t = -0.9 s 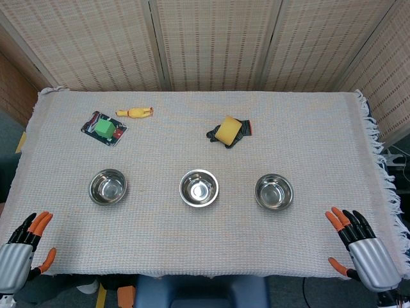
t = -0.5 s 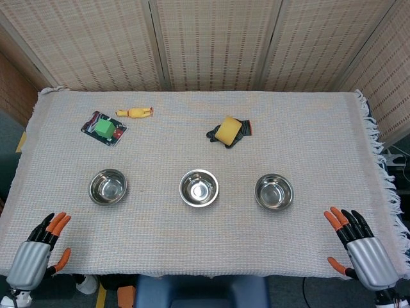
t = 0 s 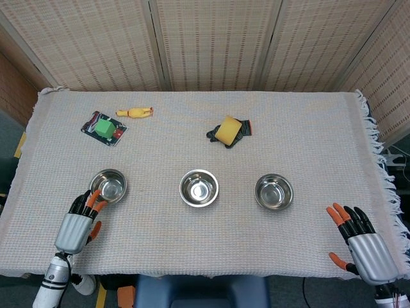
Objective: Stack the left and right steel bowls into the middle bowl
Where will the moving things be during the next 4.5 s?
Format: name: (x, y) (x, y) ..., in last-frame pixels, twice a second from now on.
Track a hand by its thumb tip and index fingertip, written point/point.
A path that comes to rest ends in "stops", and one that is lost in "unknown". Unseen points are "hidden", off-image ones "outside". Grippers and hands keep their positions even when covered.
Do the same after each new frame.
steel bowl: (108, 187) (107, 188) (117, 184) (170, 178) (196, 185) (200, 187) stops
steel bowl: (274, 192) (274, 192) (274, 192) (274, 192) (274, 192) (274, 192) (274, 192) (263, 187) (224, 184) (202, 187)
left robot hand: (100, 223)/(105, 202) (99, 213)/(102, 198) (112, 202)/(113, 193) (160, 197)/(164, 186) (185, 201)/(196, 183) (160, 205)/(172, 181) (133, 204)/(143, 178) (123, 202)/(132, 175) (99, 196)/(102, 166) (82, 194)/(83, 163)
right robot hand: (331, 254)/(327, 208) (331, 253)/(329, 207) (332, 251)/(330, 205) (339, 247)/(340, 200) (342, 245)/(345, 199) (319, 239)/(314, 196) (286, 219)/(281, 196) (268, 210)/(266, 195) (232, 206)/(228, 192) (217, 208)/(204, 179)

